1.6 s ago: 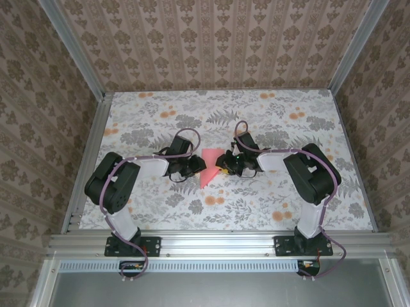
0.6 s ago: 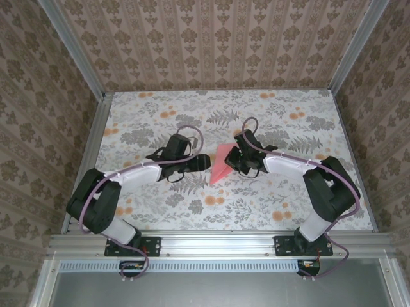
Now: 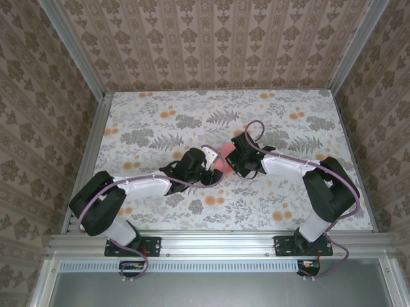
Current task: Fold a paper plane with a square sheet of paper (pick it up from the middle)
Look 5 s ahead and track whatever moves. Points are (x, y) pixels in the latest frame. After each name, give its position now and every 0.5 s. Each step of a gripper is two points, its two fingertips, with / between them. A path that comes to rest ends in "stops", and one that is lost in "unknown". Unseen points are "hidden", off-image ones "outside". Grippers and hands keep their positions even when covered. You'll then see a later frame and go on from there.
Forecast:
robot's left gripper: (210, 166)/(221, 173) (216, 169)/(223, 175) (218, 170)/(220, 171) (215, 170)/(217, 171) (216, 170)/(217, 170) (216, 170)/(217, 170) (217, 171)/(218, 171) (216, 171)/(219, 171) (208, 163)/(214, 162) (211, 165)/(215, 164) (220, 166)/(223, 166)
robot's right gripper: (230, 164)/(230, 164) (227, 163)/(228, 164) (225, 157)/(231, 165) (227, 157)/(234, 163) (224, 157)/(233, 163) (221, 157)/(229, 163) (221, 161)/(229, 166) (223, 162)/(231, 167) (223, 162)/(232, 167) stops

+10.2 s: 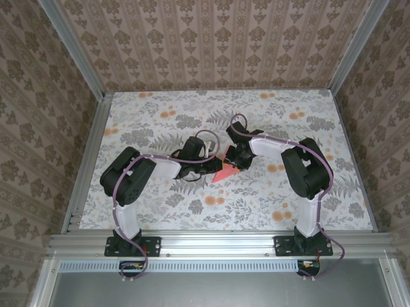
robot's left gripper: (222, 167)/(223, 167) (221, 169)/(221, 169) (220, 170)/(221, 169) (220, 170)/(220, 170) (220, 170)/(220, 169) (219, 169)/(220, 169) (222, 170)/(222, 170) (221, 172)/(221, 172) (218, 176)/(219, 176) (215, 172)/(215, 172) (221, 170)/(221, 170)
robot's right gripper: (229, 166)/(236, 169) (229, 166)/(236, 169) (227, 163)/(235, 167) (226, 155)/(228, 155) (223, 165)/(224, 165) stops

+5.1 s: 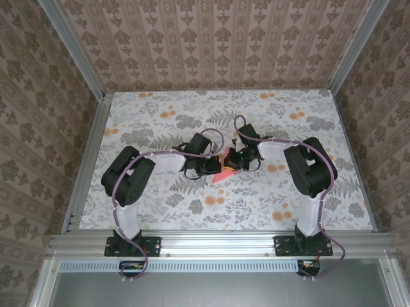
robot's left gripper: (220, 171)/(220, 171) (219, 172)/(219, 172) (220, 171)/(220, 171) (220, 171)/(220, 171) (220, 171)/(220, 171) (219, 172)/(220, 172) (221, 172)/(222, 171) (222, 178)/(223, 178) (219, 179)/(220, 179) (217, 179)/(217, 179) (209, 183)/(209, 183)
robot's right gripper: (225, 167)/(225, 167) (225, 167)/(225, 167) (228, 160)/(228, 161) (238, 147)/(239, 147) (241, 139)/(242, 139) (226, 163)/(226, 164) stops

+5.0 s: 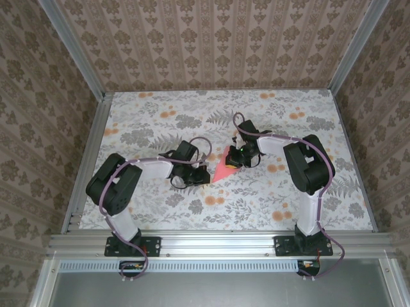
robot's left gripper: (209, 183)/(209, 183) (223, 165)/(224, 165) (224, 167)/(224, 167) (221, 171)/(222, 171) (224, 169)/(224, 169) (221, 173)/(221, 173) (215, 183)/(215, 183) (218, 166)/(219, 166) (218, 172)/(219, 172) stops
robot's right gripper: (227, 166)/(227, 166) (227, 166)/(227, 166) (228, 165)/(228, 165) (228, 165)/(228, 165) (228, 165)/(228, 165) (228, 165)/(228, 165) (228, 165)/(228, 165) (227, 163)/(227, 163) (225, 159)/(225, 159) (232, 155)/(232, 155) (242, 141)/(247, 144)

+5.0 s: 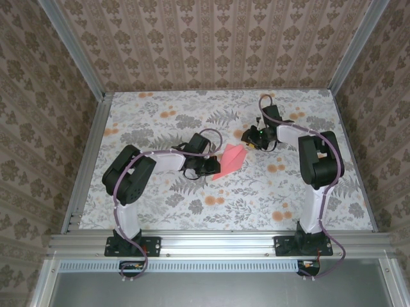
pink folded paper: (231, 160) (229, 161) (229, 161) (225, 151) (220, 143) (213, 138) (211, 137) (200, 142) (193, 149) (201, 154) (201, 155)
robot's left gripper: (218, 172)/(219, 172) (210, 164)/(215, 161) (201, 166)/(209, 161) (194, 165)/(204, 158) (197, 155)/(207, 146) (204, 145)/(208, 140) (206, 140)/(207, 139) (193, 143)/(194, 143) (186, 147)/(186, 147) (194, 155)/(200, 158) (182, 152)/(198, 151)
robot's right gripper: (242, 141)/(247, 144) (235, 151)/(242, 156) (228, 155)/(234, 160) (224, 153)/(225, 154) (218, 136)/(218, 137) (210, 133)/(211, 133) (211, 131)/(212, 133) (230, 129)/(236, 134) (246, 135)/(256, 140) (254, 137)/(264, 143) (247, 140)/(257, 145)

